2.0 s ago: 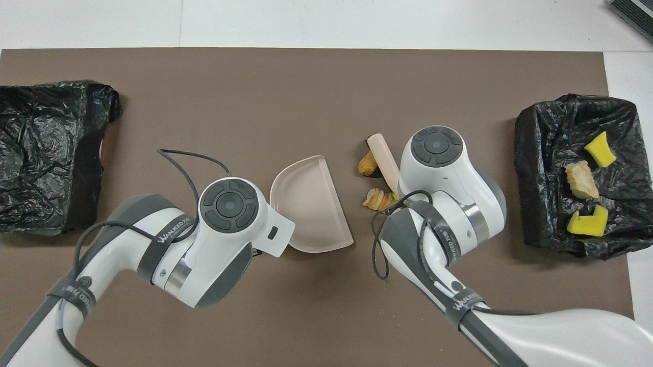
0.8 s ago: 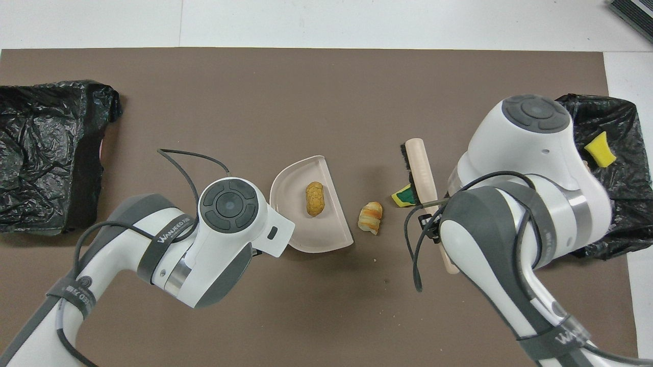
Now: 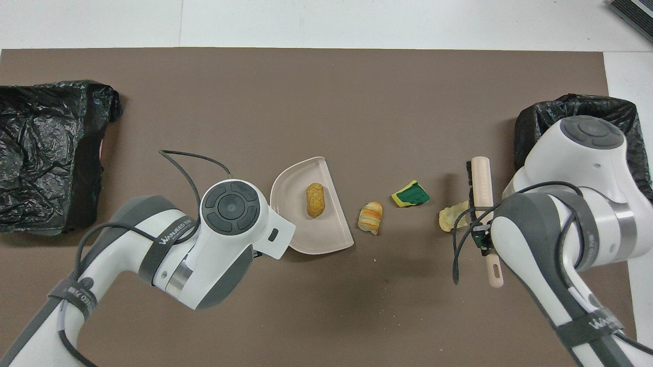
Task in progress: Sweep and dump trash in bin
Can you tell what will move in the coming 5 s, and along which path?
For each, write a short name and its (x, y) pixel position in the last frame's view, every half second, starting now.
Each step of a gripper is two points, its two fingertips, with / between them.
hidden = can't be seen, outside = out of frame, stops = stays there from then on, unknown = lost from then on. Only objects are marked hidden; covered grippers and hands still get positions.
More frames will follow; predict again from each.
beige dustpan: (301, 208) (299, 214) (299, 216) (299, 216) (298, 217) (297, 216) (295, 214) (294, 213) (293, 213) (288, 212) (268, 203)
beige hand brush: (485, 220) (487, 243) (450, 245) (417, 242) (348, 246) (383, 221) (411, 181) (401, 175) (345, 214) (351, 224) (372, 220)
brown oval nugget: (315, 200) (315, 205) (314, 207) (313, 207) (297, 205) (291, 203) (288, 201) (287, 200) (286, 200) (285, 197) (269, 185)
small striped croissant: (370, 217) (370, 217) (370, 217) (364, 219) (305, 237) (297, 238) (295, 238) (294, 237) (289, 237) (285, 235) (263, 220)
green and yellow sponge: (410, 194) (410, 194) (400, 190) (388, 184) (367, 172) (366, 171) (366, 171) (366, 171) (319, 217) (312, 223) (293, 215)
pale yellow food piece: (454, 216) (454, 216) (422, 215) (391, 215) (323, 219) (316, 221) (313, 219) (312, 218) (298, 226) (293, 229) (272, 218)
robot's left gripper: (250, 239)/(247, 226) (249, 240)/(246, 227) (249, 241)/(246, 228) (248, 241)/(245, 228) (248, 241)/(244, 228) (247, 240)/(244, 227) (245, 239)/(241, 226) (244, 238)/(240, 225) (243, 239)/(240, 226) (240, 234)/(237, 221) (218, 216)/(217, 203)
robot's right gripper: (503, 272)/(491, 271) (496, 286)/(485, 286) (445, 278)/(435, 278) (387, 277)/(377, 278) (345, 289)/(334, 290) (398, 258)/(388, 261) (432, 211)/(422, 215) (403, 212)/(393, 217) (360, 251)/(351, 256) (369, 260)/(359, 264) (395, 252)/(384, 254)

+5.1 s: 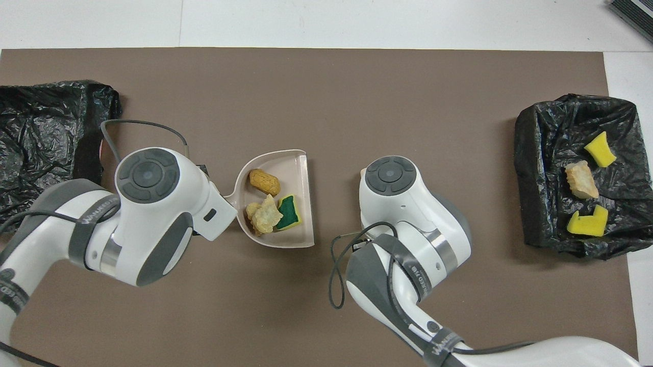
beige dustpan: (262, 200) (176, 176) (78, 156) (21, 148) (2, 147) (1, 146) hidden (26, 118) (102, 104) (168, 109) (277, 129)
beige hand brush: (377, 219) (320, 257) (300, 286) hidden hidden (301, 291) stops
brown oval nugget: (264, 181) (181, 157) (84, 140) hidden hidden (31, 140) (51, 143) (51, 143) (51, 143) hidden (51, 143)
small striped croissant: (257, 216) (173, 195) (77, 182) hidden hidden (30, 178) (24, 173) stops
green and yellow sponge: (288, 212) (206, 190) (116, 172) (42, 164) (18, 165) (48, 170) (59, 172) stops
pale yellow food piece: (265, 214) (178, 191) (81, 176) hidden hidden (17, 171) (44, 177) stops
robot's left gripper: (206, 209)/(205, 195) (114, 187)/(113, 172) (5, 178)/(3, 163) outside outside outside outside outside (68, 136)/(60, 123) (192, 156)/(179, 149) (272, 172)/(258, 169)
robot's right gripper: (389, 256)/(378, 258) (328, 295)/(317, 295) (309, 321)/(298, 322) (315, 314)/(288, 316) (344, 273)/(302, 274) (419, 212)/(373, 217) (460, 191)/(410, 192) (523, 172)/(470, 177) (586, 157)/(529, 161) (623, 161)/(561, 160) (634, 186)/(573, 182)

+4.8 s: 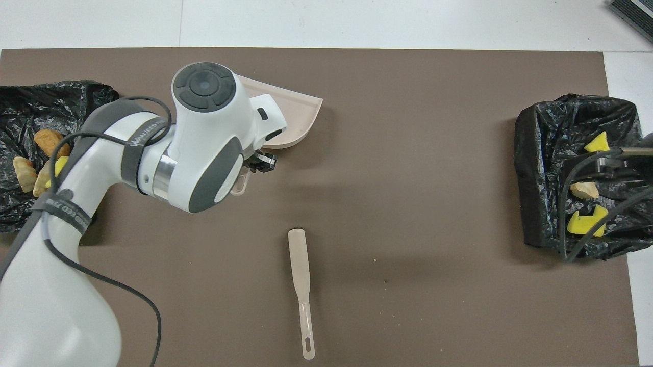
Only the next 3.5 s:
beige dustpan: (270, 124) (292, 138) (302, 148) stops
robot's left gripper: (255, 168)/(242, 164) (293, 175)/(279, 174) (308, 183)/(295, 183) (306, 171)/(274, 171) (222, 146)/(178, 138) (103, 152)/(48, 143) (72, 169)/(15, 156) (73, 173)/(16, 161)

